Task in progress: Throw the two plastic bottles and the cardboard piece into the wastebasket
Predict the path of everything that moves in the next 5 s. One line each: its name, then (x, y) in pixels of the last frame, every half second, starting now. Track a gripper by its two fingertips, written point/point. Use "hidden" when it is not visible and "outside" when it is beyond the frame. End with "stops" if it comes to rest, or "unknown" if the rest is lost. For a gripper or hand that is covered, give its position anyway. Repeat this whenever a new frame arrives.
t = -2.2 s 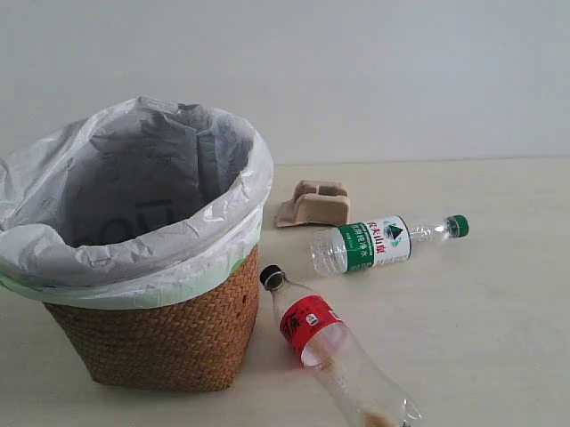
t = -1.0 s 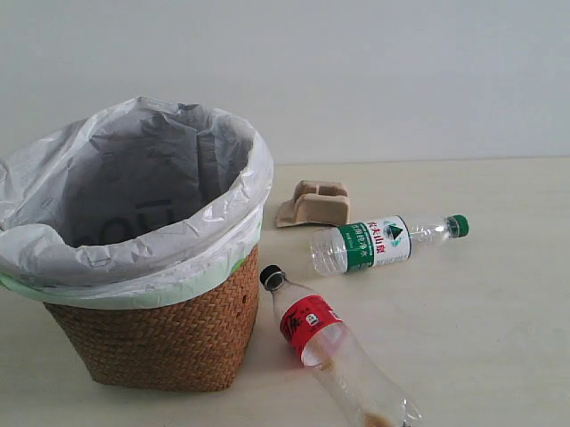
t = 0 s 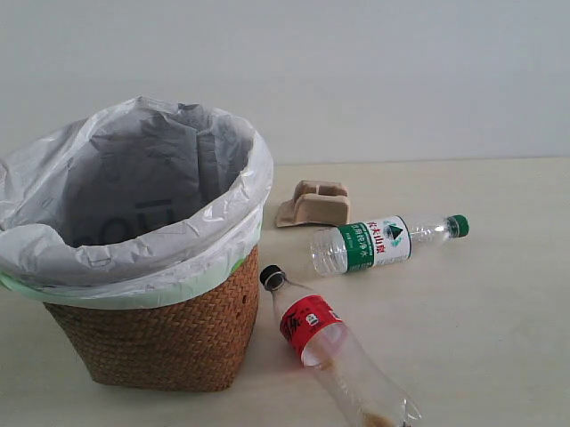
red-label cola bottle: (342, 354) (342, 354) (342, 354) (342, 354) (342, 354) (342, 354) (342, 354) (342, 354) (342, 355) (344, 354) (360, 343)
robot's right gripper: outside outside (562, 136)/(565, 138) (377, 266)/(380, 264) (320, 260)/(324, 258) (344, 267)/(347, 265) (333, 282)/(336, 280) (318, 326)/(362, 280) (297, 367)/(334, 321) (326, 389)/(361, 350) (330, 370)/(363, 345)

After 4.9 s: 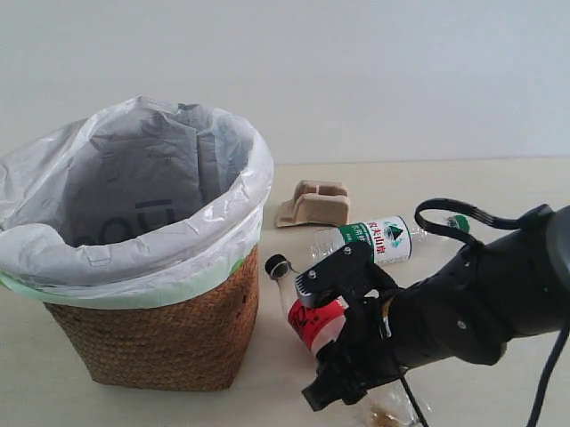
red-label cola bottle: (345, 352) (422, 307) (499, 262) (368, 222) (97, 185) (77, 198) (161, 232) (157, 247) stops
green-label water bottle: (384, 243) (384, 243) (384, 243) (384, 243) (384, 243) (384, 243) (384, 243) (384, 243) (384, 243) (383, 238) (381, 230)
robot's right gripper: (324, 380)/(360, 349) (349, 295)/(389, 276) (464, 264)/(511, 260) (457, 209)/(505, 207) outside outside (403, 87)/(458, 56) (422, 196)/(444, 152) (387, 232)/(399, 191) (374, 260)/(379, 220) (374, 263)/(378, 223)

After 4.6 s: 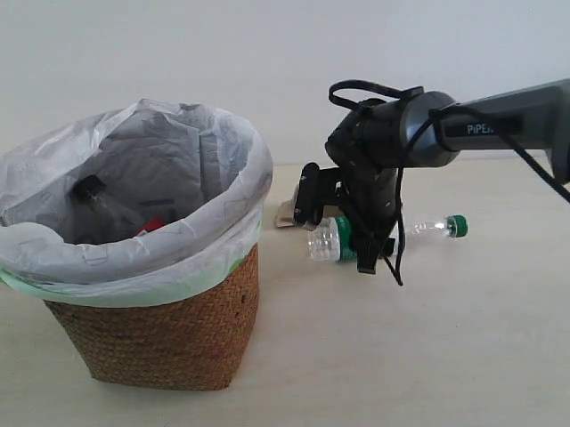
red-label cola bottle: (157, 247) (157, 247) (157, 247) (157, 247) (157, 247) (157, 247) (157, 247) (157, 247) (143, 258) (132, 268) (134, 267)
green-label water bottle: (382, 236) (381, 228) (380, 221) (402, 214) (460, 207) (517, 201) (513, 156) (395, 75) (207, 153) (186, 227) (191, 231)
robot's right gripper: (374, 260)/(378, 221) (373, 267)/(378, 227) (370, 278)/(379, 242) (367, 224)/(395, 191) (381, 213)/(431, 193) (453, 197)/(511, 188) (529, 199)/outside outside outside (375, 50)/(439, 40) (348, 193)/(375, 168)

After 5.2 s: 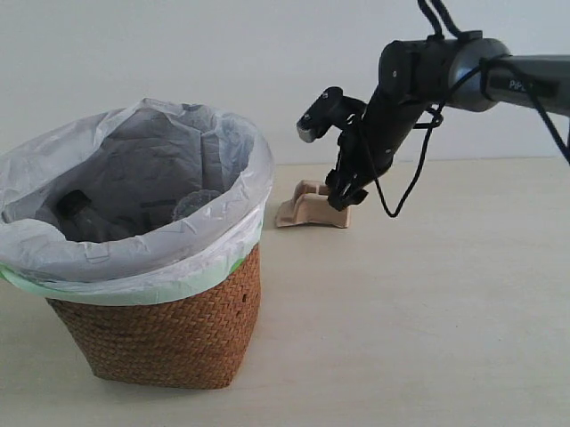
brown molded cardboard piece: (315, 206) (315, 205) (318, 202) (334, 211) (354, 231) (379, 265) (390, 292) (398, 311) (401, 311) (401, 311) (406, 261)
robot's right gripper: (337, 206)/(357, 176) (319, 198)/(334, 164) (317, 215)/(333, 184) (329, 213)/(332, 208) (340, 222)/(345, 218) (367, 253)/(374, 249) (384, 286)/(391, 282) (378, 290)/(397, 281) (380, 297)/(420, 269) (377, 309)/(417, 281) (386, 254)/(405, 244)

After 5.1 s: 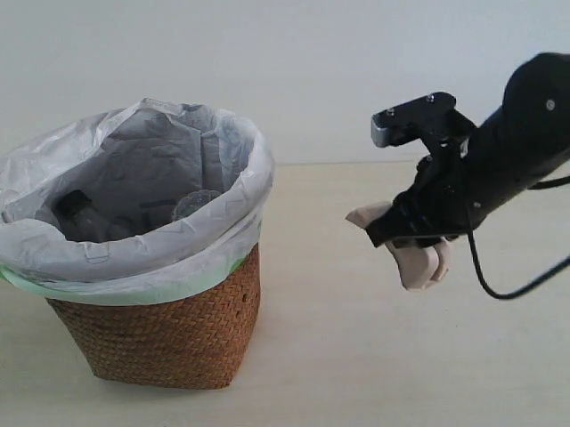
green-label water bottle: (191, 231) (191, 231) (191, 231) (191, 231) (193, 229) (196, 225) (199, 221) stops
brown molded cardboard piece: (408, 246) (432, 286) (418, 214) (404, 143) (342, 138) (248, 178) (153, 219) stops
robot's right gripper: (395, 241)/(416, 232) (426, 261)/(451, 255) (520, 222)/(551, 217) (537, 202)/(568, 201) outside (380, 24)/(392, 21) (342, 163)/(349, 161) (365, 242)/(372, 239) (364, 241)/(371, 238) (502, 165)/(509, 163) outside

